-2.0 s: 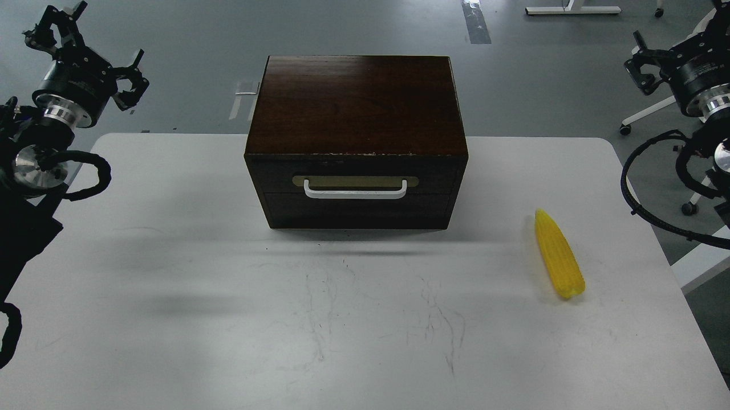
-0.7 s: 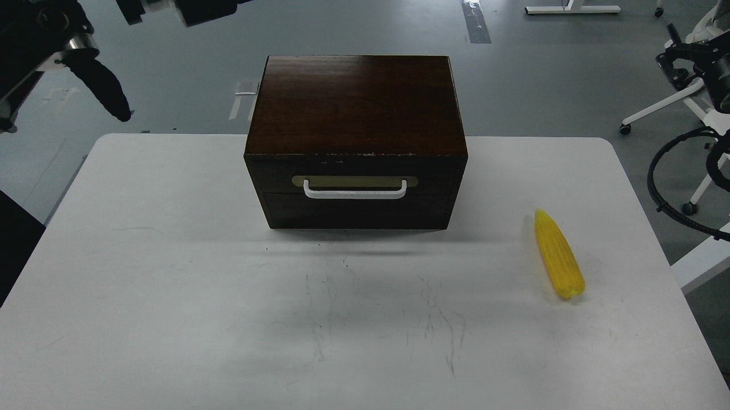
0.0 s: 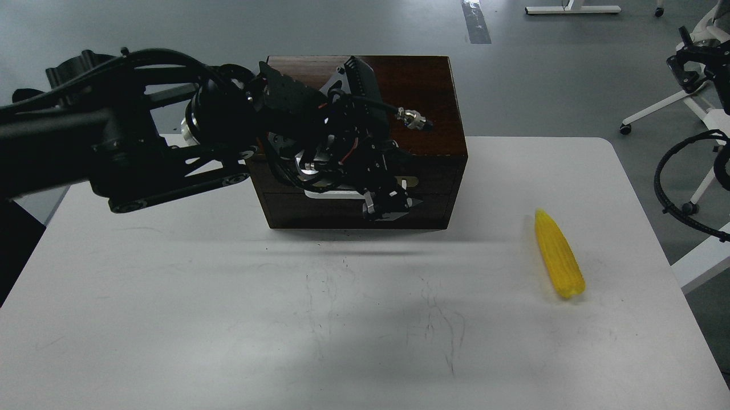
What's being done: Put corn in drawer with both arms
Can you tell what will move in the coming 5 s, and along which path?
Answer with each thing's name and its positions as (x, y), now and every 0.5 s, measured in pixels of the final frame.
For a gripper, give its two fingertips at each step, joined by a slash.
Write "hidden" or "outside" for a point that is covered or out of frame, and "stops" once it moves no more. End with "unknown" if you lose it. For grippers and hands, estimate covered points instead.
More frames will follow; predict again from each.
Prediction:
dark wooden drawer with white handle: (356, 178) (356, 178) (356, 178) (356, 178) (356, 178) (356, 181) (356, 189) (356, 194) stops
robot's left gripper: (416, 198)/(406, 160) (374, 216)/(369, 178) (360, 227)/(354, 190) (349, 216)/(342, 180) (350, 226)/(345, 190) (354, 225)/(351, 201) (361, 241)/(359, 216) (367, 251)/(366, 223) (363, 244)/(362, 216) (356, 232)/(353, 205) (353, 247)/(351, 220)
robot's right gripper: outside/(688, 28) outside/(692, 28) outside/(698, 26) outside/(700, 25) outside/(701, 24) outside/(702, 25) outside/(702, 25) outside/(707, 27) outside/(715, 26) outside/(717, 26) outside/(721, 24)

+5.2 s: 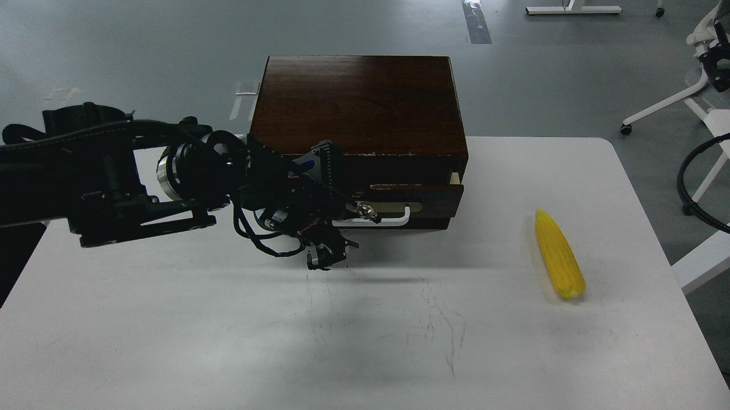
yellow corn cob: (559, 255) (559, 255) (559, 255) (559, 255) (559, 255) (559, 255) (559, 255) (559, 255) (558, 255) (557, 249) (548, 184)
robot's left gripper: (356, 252)/(355, 225) (356, 266)/(355, 239) (361, 284)/(361, 255) (375, 284)/(374, 227) (423, 88)/(391, 84) outside outside outside outside outside/(135, 5) outside/(127, 3)
robot's right gripper: outside/(723, 24) outside/(726, 25) outside/(728, 23) outside outside/(727, 29) outside/(689, 19) (562, 114)/(596, 132) (567, 205)/(605, 215) (544, 237)/(577, 245) (546, 250)/(553, 252) (557, 167)/(557, 167)

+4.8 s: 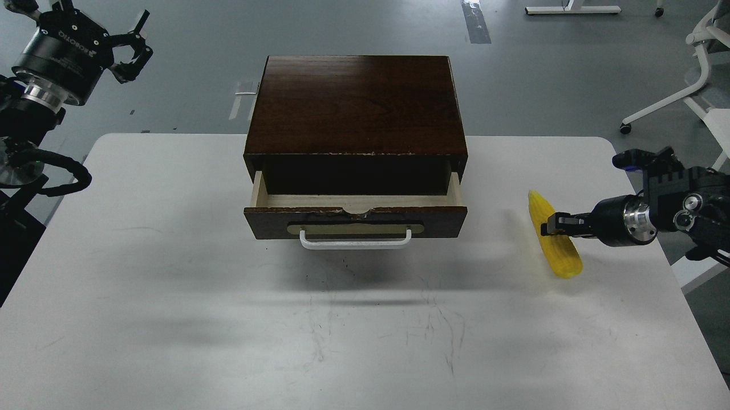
yellow corn cob: (554, 235) (534, 74) (469, 116) (404, 158) (386, 179) hidden hidden hidden hidden hidden hidden
robot's left gripper: outside/(132, 4) outside outside outside outside outside outside outside outside outside outside/(156, 7)
robot's right gripper: (549, 229)/(549, 229) (523, 70)/(523, 70) (382, 100)/(382, 100) (387, 153)/(387, 153) (383, 190)/(386, 177) (376, 205)/(383, 170) (358, 188)/(372, 135) (334, 36)/(381, 21) outside outside outside/(629, 25)

